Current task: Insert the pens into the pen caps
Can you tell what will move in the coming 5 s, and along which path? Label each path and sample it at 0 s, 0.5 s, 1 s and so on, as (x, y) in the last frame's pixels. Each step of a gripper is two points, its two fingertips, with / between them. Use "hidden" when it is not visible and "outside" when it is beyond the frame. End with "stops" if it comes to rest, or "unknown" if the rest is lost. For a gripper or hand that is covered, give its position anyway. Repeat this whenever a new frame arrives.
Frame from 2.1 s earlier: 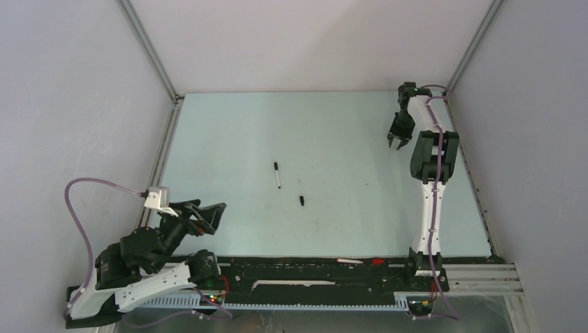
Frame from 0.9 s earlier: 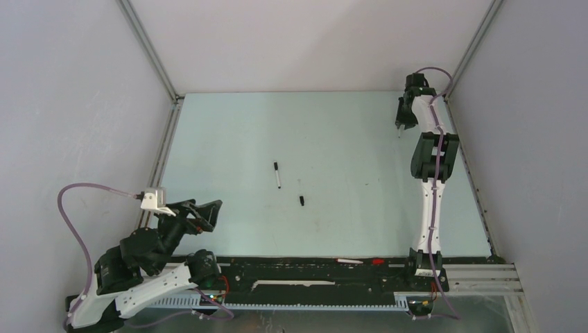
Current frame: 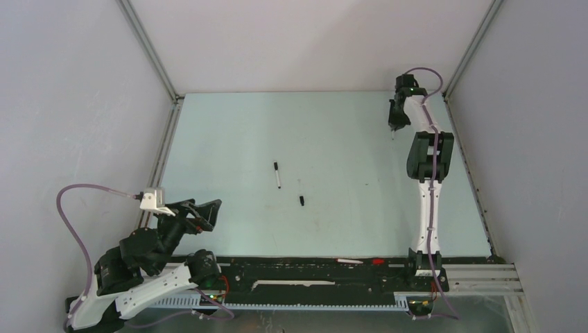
uncapped white pen: (393, 131) (367, 134) (347, 146) (328, 159) (320, 179) (312, 193) (301, 202) (299, 202) (297, 203) (295, 203) (292, 200)
robot's left gripper: (194, 199)/(218, 199) (193, 199)/(217, 198) (192, 198)/(216, 198) (213, 190)/(238, 190) (239, 180)/(263, 184) (261, 179)/(278, 182) (281, 187)/(291, 191) (288, 191)/(295, 194) stops
robot's right gripper: (394, 129)/(394, 129) (364, 134)/(364, 134) (351, 140)/(351, 140) (327, 152)/(327, 152) (315, 179)/(315, 179) (307, 195)/(307, 195) (301, 203)/(301, 203) (299, 204)/(299, 204) (298, 206)/(298, 206) (296, 206)/(296, 206) (291, 210)/(308, 191)

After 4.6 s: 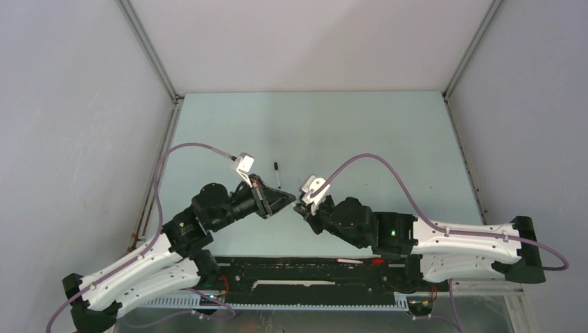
uncapped white pen: (295, 202) (291, 199) (287, 194) (285, 204) (287, 207) (288, 206) (303, 190) (319, 173) (325, 191) (325, 206) (323, 212)
robot's left gripper: (294, 196)/(294, 196) (288, 189)/(288, 189) (274, 181)/(274, 181) (272, 189)/(272, 189) (274, 191)/(274, 191) (274, 192)/(274, 192) (278, 192)/(265, 193) (258, 190)/(266, 196) (279, 189)/(292, 201) (304, 205)/(312, 221) (311, 215)/(316, 228)
robot's right gripper: (296, 206)/(296, 206) (293, 204)/(310, 187) (297, 218)/(309, 195) (289, 218)/(296, 199) (285, 212)/(289, 202) (286, 208)/(288, 204) (290, 201)/(291, 198) (319, 166)/(320, 165) (329, 191)/(330, 190) (327, 204)/(328, 203) (322, 211)/(323, 211)

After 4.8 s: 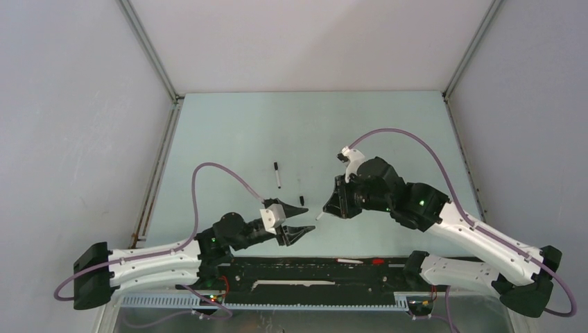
uncapped white pen: (324, 211) (321, 215) (318, 219) (317, 219) (315, 217) (313, 212) (304, 215) (293, 219) (289, 220) (289, 221) (295, 219)
robot's left gripper: (309, 210)/(315, 225) (313, 218)/(316, 228) (314, 220)/(316, 229) (315, 223)/(317, 228) (316, 225)/(316, 225) (320, 219)/(320, 219) (314, 226)/(314, 226) (303, 230)/(303, 230) (302, 230)/(302, 230) (302, 230)/(302, 230) (295, 213)/(296, 237)
robot's right gripper: (325, 208)/(326, 208) (320, 213)/(321, 213) (319, 215)/(320, 215) (317, 217)/(318, 216) (310, 220)/(321, 213) (317, 217)/(327, 202) (303, 230)/(306, 215) (295, 223)/(299, 211) (287, 227)/(290, 217) (284, 225)/(284, 223) (293, 215)/(293, 213)

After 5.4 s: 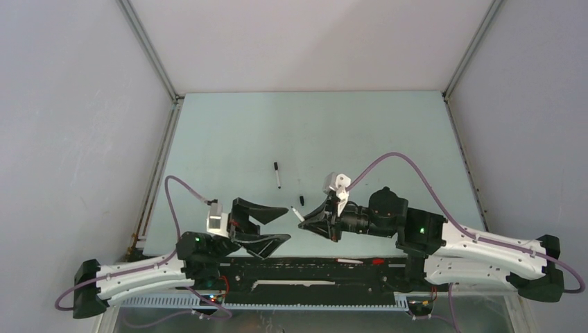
uncapped white pen: (300, 218) (296, 225) (293, 229) (290, 223) (286, 222) (286, 221) (286, 221) (286, 221) (297, 207) (316, 191) (331, 184)
robot's left gripper: (287, 210)/(289, 233) (294, 214)/(296, 230) (294, 224)/(294, 224) (288, 218)/(288, 218) (285, 216)/(285, 216) (285, 216)/(285, 216) (285, 215)/(285, 215) (284, 214)/(284, 214) (282, 197)/(290, 208) (269, 194)/(290, 198) (277, 191)/(300, 193)
robot's right gripper: (299, 223)/(299, 221) (294, 235)/(294, 234) (293, 238)/(293, 234) (294, 231)/(297, 216) (288, 231)/(290, 221) (287, 230)/(289, 222) (286, 229)/(287, 222) (286, 226)/(286, 226) (294, 216)/(294, 216) (324, 195)/(324, 195) (327, 197)/(327, 197)

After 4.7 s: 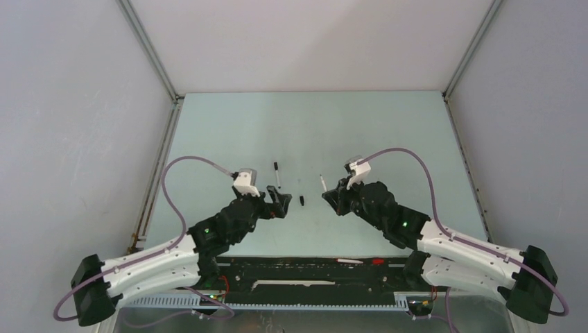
uncapped white pen: (324, 186) (337, 182) (347, 179) stops
robot's left gripper: (266, 193)/(290, 195) (285, 190)/(305, 191) (295, 195)/(310, 196) (293, 198)/(306, 198) (295, 197)/(304, 197) (300, 197)/(301, 197) (285, 204)/(287, 204) (277, 209)/(287, 209) (273, 211)/(285, 213) (278, 208)/(288, 209) (279, 210)/(286, 211)
robot's right gripper: (325, 193)/(325, 193) (333, 194)/(333, 194) (347, 187)/(347, 187) stops

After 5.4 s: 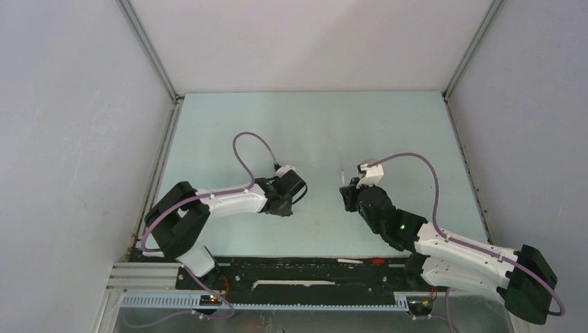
uncapped white pen: (344, 180) (344, 180) (342, 180) (330, 185) (317, 194) (303, 202) (293, 209) (288, 211) stops
robot's left gripper: (280, 209)/(285, 210) (283, 208)/(285, 209) (284, 204)/(284, 204) (281, 188)/(281, 188) (274, 182)/(274, 182) (275, 186)/(275, 186) stops
robot's right gripper: (343, 188)/(344, 188) (343, 188)/(344, 188) (343, 188)/(343, 188) (327, 193)/(328, 193) (316, 199)/(317, 198) (298, 211)/(298, 211) (292, 215)/(293, 215) (288, 217)/(288, 216) stops

